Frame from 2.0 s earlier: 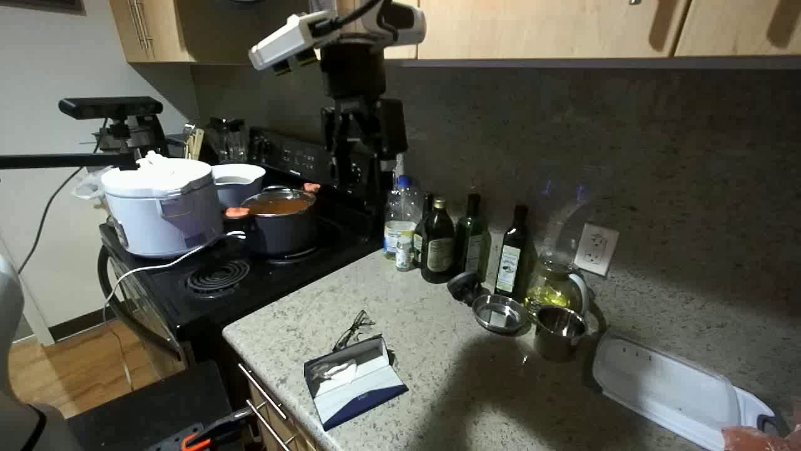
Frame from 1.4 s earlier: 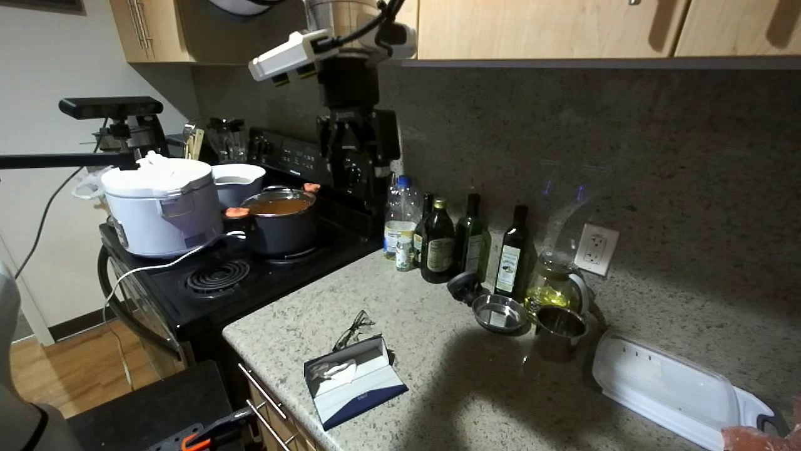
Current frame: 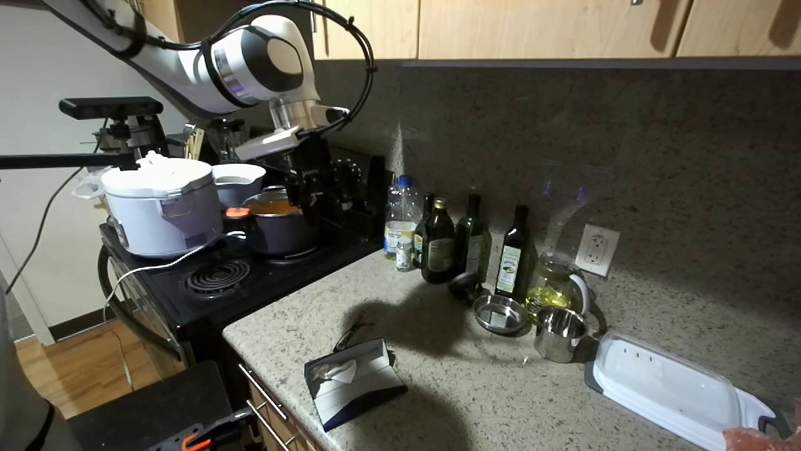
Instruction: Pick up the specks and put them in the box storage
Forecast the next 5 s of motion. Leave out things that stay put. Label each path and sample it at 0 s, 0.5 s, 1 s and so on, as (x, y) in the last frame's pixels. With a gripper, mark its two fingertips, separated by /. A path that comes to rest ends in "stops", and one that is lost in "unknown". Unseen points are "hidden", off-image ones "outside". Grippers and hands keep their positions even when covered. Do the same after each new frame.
gripper: (347, 222)/(313, 225) (346, 223)/(313, 226) (334, 246)/(302, 249) (334, 275)/(303, 277) (336, 302)/(305, 301) (348, 312)/(317, 310) (356, 320)/(334, 319) (356, 324)/(336, 323) (350, 330)/(335, 329) stops

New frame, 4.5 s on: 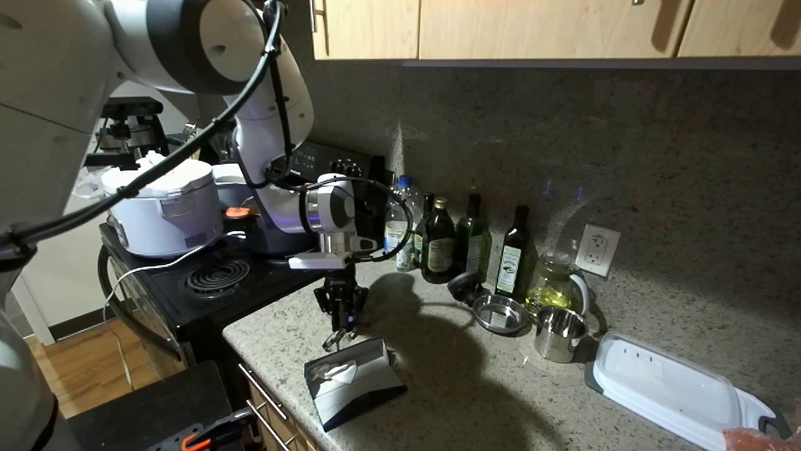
gripper: (349, 330)/(337, 329) (352, 330)/(338, 329) (356, 324)/(346, 323) (356, 323)/(353, 322) (356, 323)/(355, 323) (355, 322)/(355, 322) (356, 311)/(356, 311) (354, 316)/(354, 316) (352, 317)/(352, 317) (352, 320)/(346, 319) (351, 324)/(344, 323)

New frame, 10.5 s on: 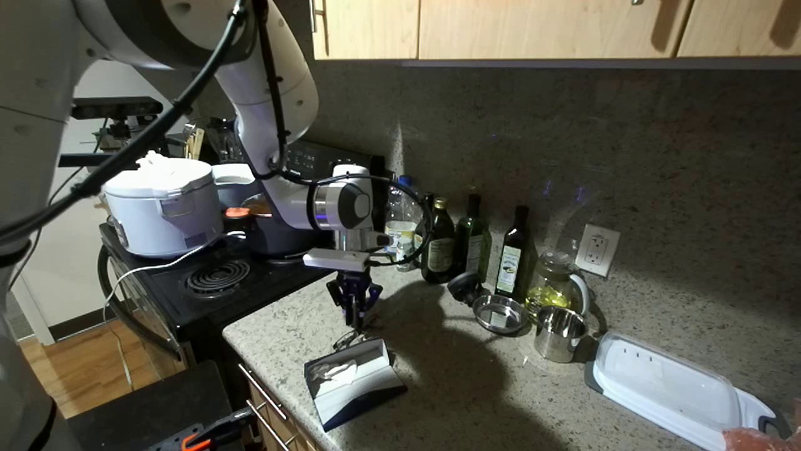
black-framed eyeglasses: (354, 333) (354, 333) (354, 333) (355, 332) (355, 331) (355, 329) (354, 324) (353, 320) (358, 315) (362, 309) (365, 305)
gripper: (360, 325)/(351, 323) (362, 325)/(351, 323) (362, 326)/(351, 325) (359, 328)/(353, 327) (357, 327)/(356, 327) (357, 323)/(357, 323) (356, 317)/(356, 317) (355, 314)/(355, 314) (357, 309)/(357, 309) (364, 304)/(364, 304) (369, 299)/(368, 299)

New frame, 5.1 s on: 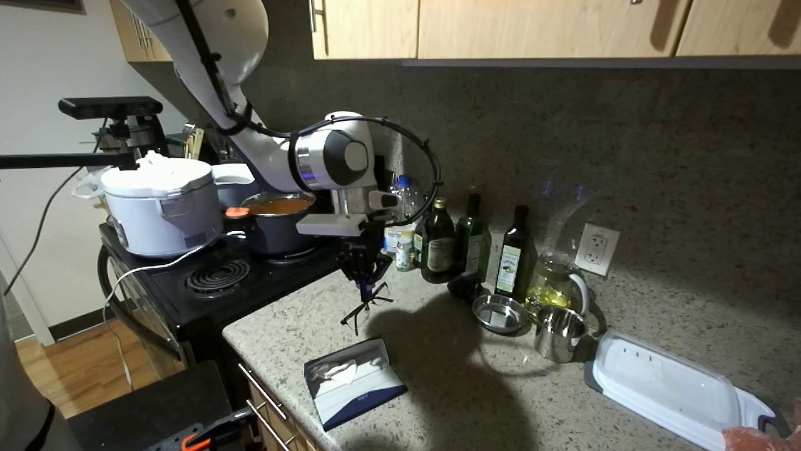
black-framed eyeglasses: (365, 304) (356, 319) (348, 332) (340, 345) (335, 354) (335, 361) (340, 366) stops
gripper: (368, 300)/(368, 300) (359, 313)/(358, 313) (353, 326)/(352, 325) (343, 338)/(343, 338) (338, 349)/(337, 348) (336, 356)/(335, 356) (341, 359)/(340, 359) (346, 362)/(346, 362) (351, 358)/(351, 358) (348, 363)/(347, 363) (345, 361)/(344, 361)

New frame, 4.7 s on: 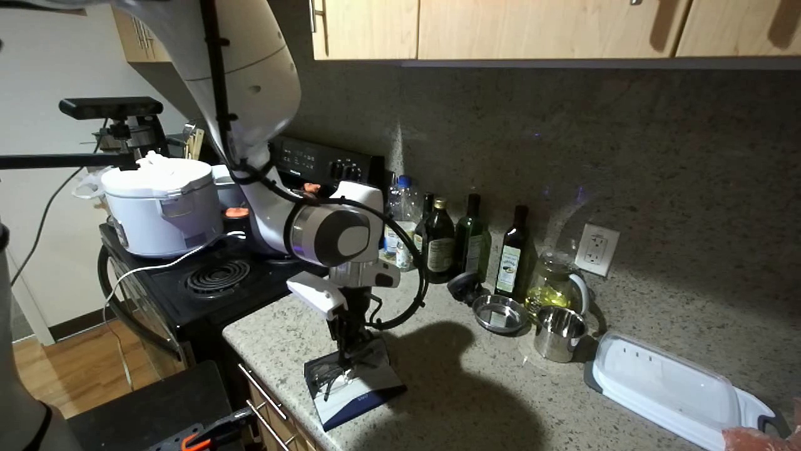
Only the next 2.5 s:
gripper: (346, 364)/(345, 363) (345, 360)/(345, 359) (353, 354)/(343, 345) (355, 341)/(337, 325) (348, 322)/(323, 305) (330, 306)/(304, 291)

